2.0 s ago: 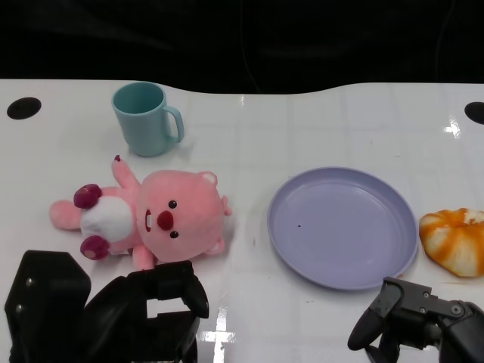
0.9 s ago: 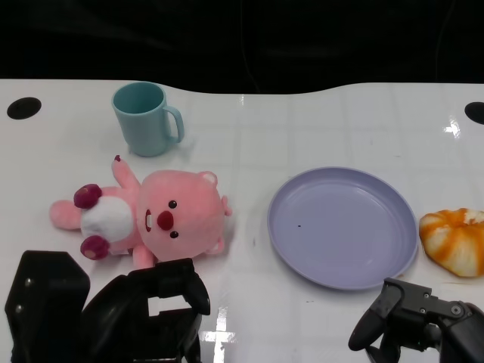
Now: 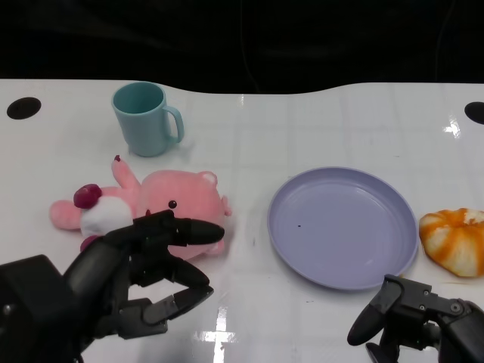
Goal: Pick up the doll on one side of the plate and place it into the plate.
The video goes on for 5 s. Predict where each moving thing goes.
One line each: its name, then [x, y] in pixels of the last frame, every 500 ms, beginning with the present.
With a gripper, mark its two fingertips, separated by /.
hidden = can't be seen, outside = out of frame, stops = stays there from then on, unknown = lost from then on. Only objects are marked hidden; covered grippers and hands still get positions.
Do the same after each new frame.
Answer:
pink plush doll: [149, 216] [149, 216] [149, 216] [149, 216] [149, 214] [149, 212] [150, 209] [155, 216] [163, 219] [190, 202] [240, 184]
left gripper: [211, 290]/[222, 233] [192, 259]/[198, 169] [154, 235]/[164, 140] [139, 231]/[151, 148] [134, 232]/[147, 162] [132, 233]/[144, 174] [129, 234]/[141, 186] [134, 237]/[144, 195] [142, 237]/[154, 194] [168, 219]/[179, 174] [218, 198]/[229, 150]

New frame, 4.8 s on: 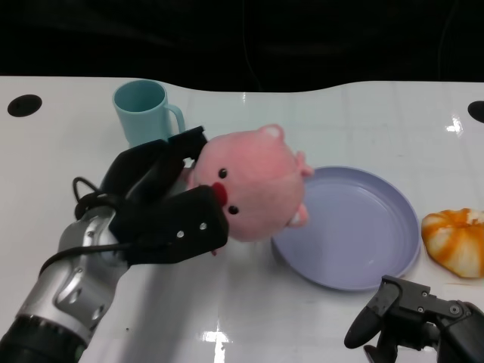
pink plush doll: [213, 189] [281, 176] [301, 187] [321, 198] [341, 209] [337, 211] stops
left gripper: [191, 204]/[202, 157] [259, 189]/[271, 140] [282, 199]/[298, 140] [306, 208]/[325, 139] [329, 218]/[352, 139] [334, 209]/[355, 124] [314, 221]/[333, 126] [284, 242]/[306, 145] [262, 257]/[284, 180] [227, 250]/[250, 232] [199, 267]/[217, 264]
right gripper: [365, 346]/[348, 345] [361, 349]/[343, 346] [357, 350]/[340, 348] [354, 352]/[336, 350] [350, 354]/[333, 352] [354, 351]/[336, 349] [361, 348]/[345, 347] stops

